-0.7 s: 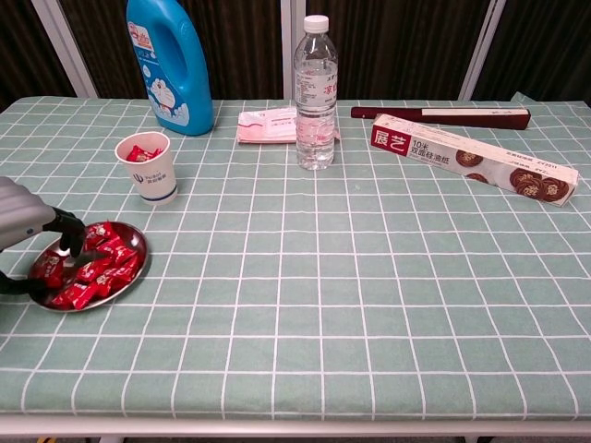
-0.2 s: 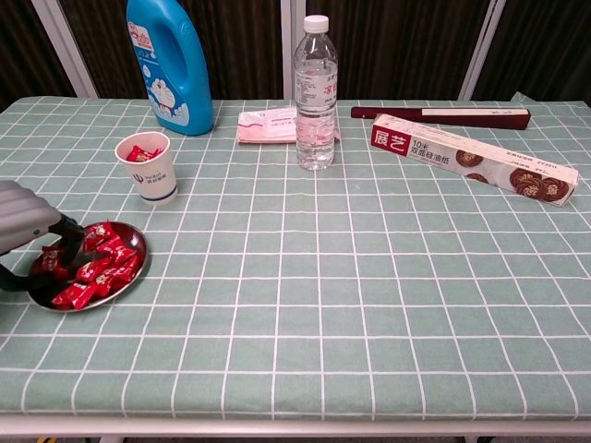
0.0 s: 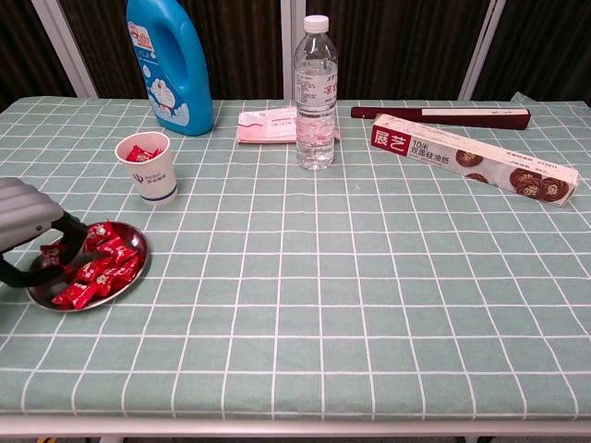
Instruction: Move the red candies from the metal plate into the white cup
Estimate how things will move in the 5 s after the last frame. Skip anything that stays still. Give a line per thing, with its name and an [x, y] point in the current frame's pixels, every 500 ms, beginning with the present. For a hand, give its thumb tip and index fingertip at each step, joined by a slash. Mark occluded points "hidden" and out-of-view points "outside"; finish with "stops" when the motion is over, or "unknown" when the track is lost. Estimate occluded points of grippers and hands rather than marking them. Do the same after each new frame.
red wrapped candy: [54, 257] [112, 178] [149, 139] [152, 152] stops
red wrapped candy: [98, 235] [98, 235] [98, 235] [98, 235] [98, 235] [95, 238] [88, 241] [81, 243] [75, 246] [66, 247] [91, 186]
left robot hand: [63, 269]/[66, 260] [120, 189]/[123, 179] [149, 144]/[160, 128] [113, 165]/[138, 137] [80, 212]/[105, 183] [90, 253]/[114, 227] [85, 258]/[109, 235] [80, 257]/[101, 238] [77, 262]/[94, 244] [71, 259]/[81, 245] [104, 198]/[104, 186]

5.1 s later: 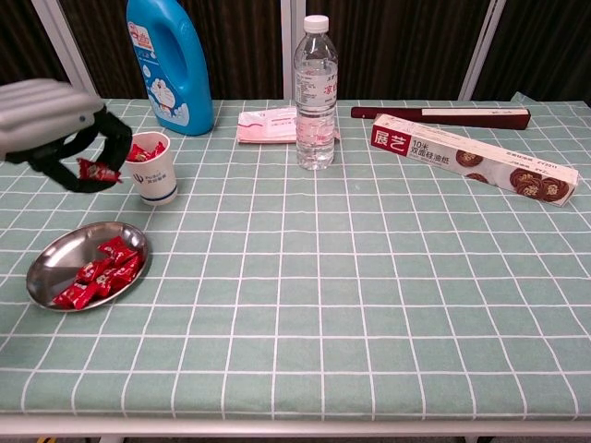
red wrapped candy: [98, 172] [141, 129] [138, 149] stops
red wrapped candy: [116, 250] [116, 250] [116, 250] [116, 250] [116, 250] [117, 251] [112, 255] [103, 230] [113, 160] [141, 134] [151, 143]
red wrapped candy: [92, 270] [92, 270] [92, 270] [92, 270] [92, 270] [84, 274] [67, 272] [68, 268] stops
left robot hand: [113, 183]/[111, 172] [150, 140]/[154, 130] [110, 145]/[137, 115] [77, 232]/[106, 201] [101, 258]/[129, 231] [106, 263]/[133, 245] [105, 265]/[130, 250] [100, 239]/[117, 224] [112, 169]/[121, 151] [139, 139]/[149, 127] [112, 135]/[137, 108]

